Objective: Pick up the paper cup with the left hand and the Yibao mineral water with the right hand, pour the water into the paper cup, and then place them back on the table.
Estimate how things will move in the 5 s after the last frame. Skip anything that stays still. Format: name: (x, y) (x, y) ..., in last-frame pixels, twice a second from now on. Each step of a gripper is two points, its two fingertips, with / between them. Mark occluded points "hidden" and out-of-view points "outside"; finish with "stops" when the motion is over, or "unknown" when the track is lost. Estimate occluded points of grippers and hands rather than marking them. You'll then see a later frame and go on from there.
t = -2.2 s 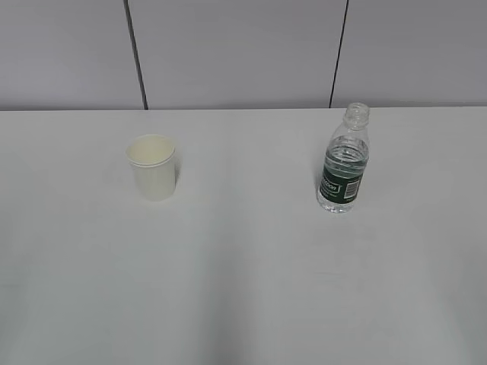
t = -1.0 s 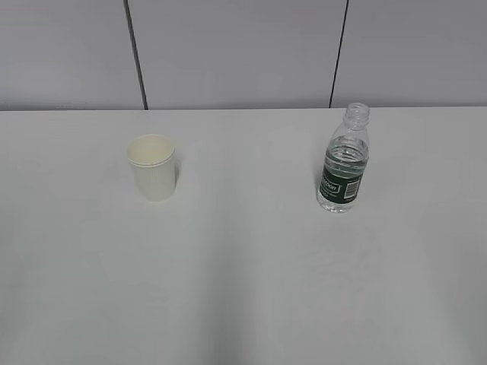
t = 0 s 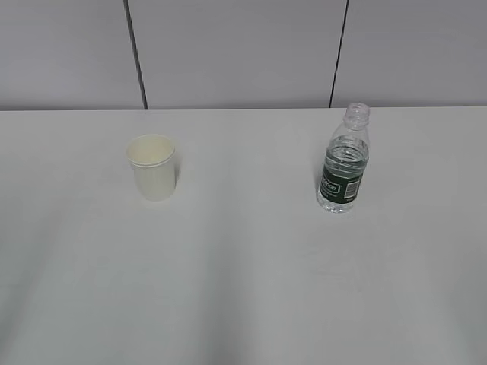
robot's left gripper: outside outside outside outside (44, 185)/(82, 195) (83, 181)/(117, 188) (103, 194)/(135, 202) (118, 197)/(150, 205) (134, 182)/(165, 190) (134, 175)/(169, 182) (141, 174)/(176, 181)

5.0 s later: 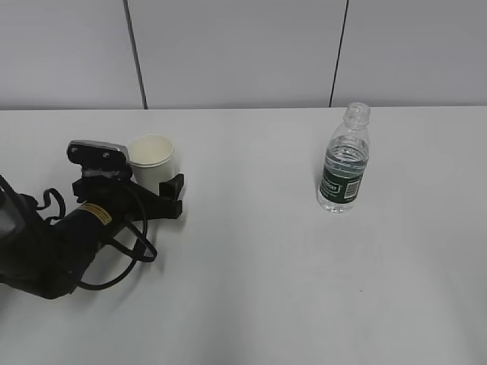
robot's right gripper: outside outside outside outside (450, 121)/outside (390, 191)/(429, 182) (364, 203)/(398, 191) (360, 192)/(395, 181) (354, 189)/(390, 178) (351, 187)/(386, 178) (349, 194)/(382, 185)

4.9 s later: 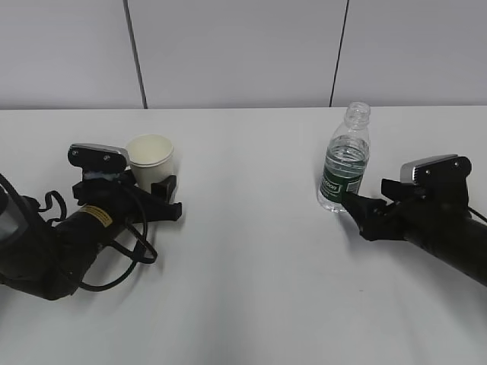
white paper cup: (152, 167) (152, 167) (152, 167) (153, 167) (153, 167) (154, 166) (158, 166) (165, 166) (184, 167) (206, 177) (230, 187)
clear water bottle with green label: (345, 161) (345, 161) (345, 161) (345, 161) (346, 160) (346, 160) (345, 160) (344, 159) (342, 151) (341, 137) (339, 129)
robot's left gripper: (146, 178)/(171, 183) (146, 178)/(170, 183) (146, 178)/(170, 183) (146, 178)/(170, 183) (146, 178)/(170, 183) (147, 178)/(171, 183) (150, 178)/(173, 183) (158, 177)/(181, 183) (179, 175)/(200, 185) (199, 185)/(218, 196) (224, 197)/(241, 211)
robot's right gripper: (349, 197)/(383, 188) (346, 187)/(378, 177) (337, 186)/(370, 175) (330, 185)/(360, 174) (332, 182)/(356, 174) (332, 182)/(356, 174) (331, 183)/(355, 174) (330, 183)/(354, 174) (330, 174)/(353, 163) (328, 163)/(351, 150) (327, 155)/(349, 141)

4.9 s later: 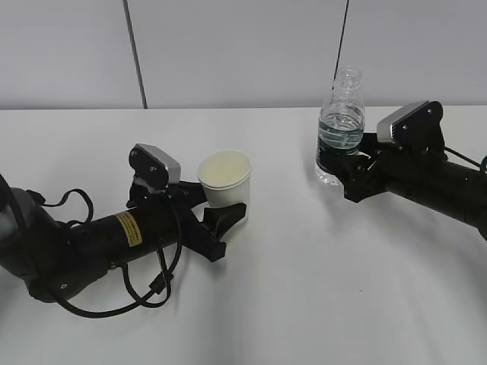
white paper cup: (226, 188) (246, 185) (253, 187) (259, 188) (266, 186) (271, 182) (272, 181) (273, 183) (273, 186) stops
clear water bottle with green label: (340, 129) (335, 127) (331, 121) (329, 120) (328, 121) stops
robot's left gripper: (220, 196)/(238, 210) (244, 191)/(261, 207) (248, 195)/(265, 210) (249, 196)/(266, 213) (262, 194)/(278, 211) (264, 187)/(281, 203) (265, 187)/(281, 203) (266, 190)/(282, 206) (266, 193)/(282, 210) stops
robot's right gripper: (328, 155)/(351, 141) (326, 156)/(347, 138) (324, 145)/(345, 124) (323, 145)/(343, 121) (323, 143)/(341, 117) (324, 144)/(340, 115) (326, 138)/(341, 108) (329, 136)/(343, 105) (332, 133)/(343, 101) (333, 130)/(344, 98) (335, 128)/(343, 96)

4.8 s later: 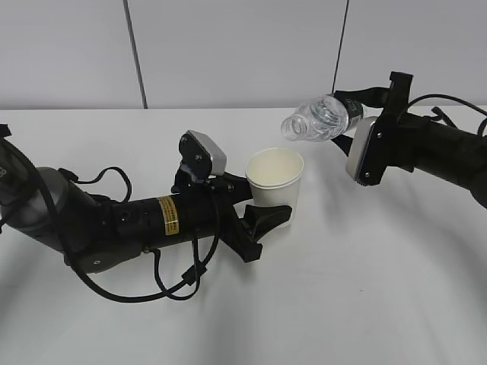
clear water bottle with green label: (326, 117) (326, 118) (326, 119) (326, 119) (326, 119) (326, 119) (325, 118) (325, 115) (326, 111) (330, 103) (335, 96)
robot's right gripper: (334, 130)/(343, 97) (335, 128)/(343, 96) (337, 127)/(343, 96) (337, 127)/(342, 95) (338, 126)/(342, 95) (338, 126)/(342, 94) (338, 123)/(342, 92) (338, 120)/(343, 89) (337, 121)/(344, 89) (333, 122)/(345, 90) (330, 118)/(351, 92)

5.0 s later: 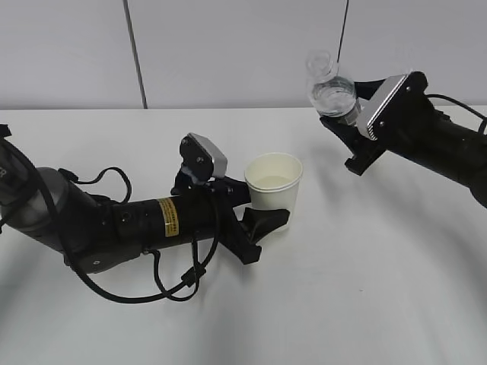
white paper cup: (273, 192) (249, 179) (224, 166) (199, 155) (166, 146) (139, 140) (132, 140) (126, 140) (125, 144) (126, 148) (126, 151)
clear water bottle with green label: (335, 96) (338, 98) (342, 100) (342, 104) (338, 108) (337, 110) stops
robot's left gripper: (265, 198)/(281, 215) (252, 187)/(268, 201) (226, 175)/(242, 186) (193, 163)/(210, 172) (166, 154)/(183, 162) (130, 152)/(147, 159) (127, 152)/(146, 159) (121, 148)/(140, 155) (121, 151)/(140, 158) (122, 156)/(140, 163) (118, 153)/(144, 163)
robot's right gripper: (330, 118)/(351, 92) (330, 122)/(354, 104) (332, 128)/(356, 116) (327, 131)/(350, 122) (325, 135)/(347, 126) (323, 137)/(345, 128) stops

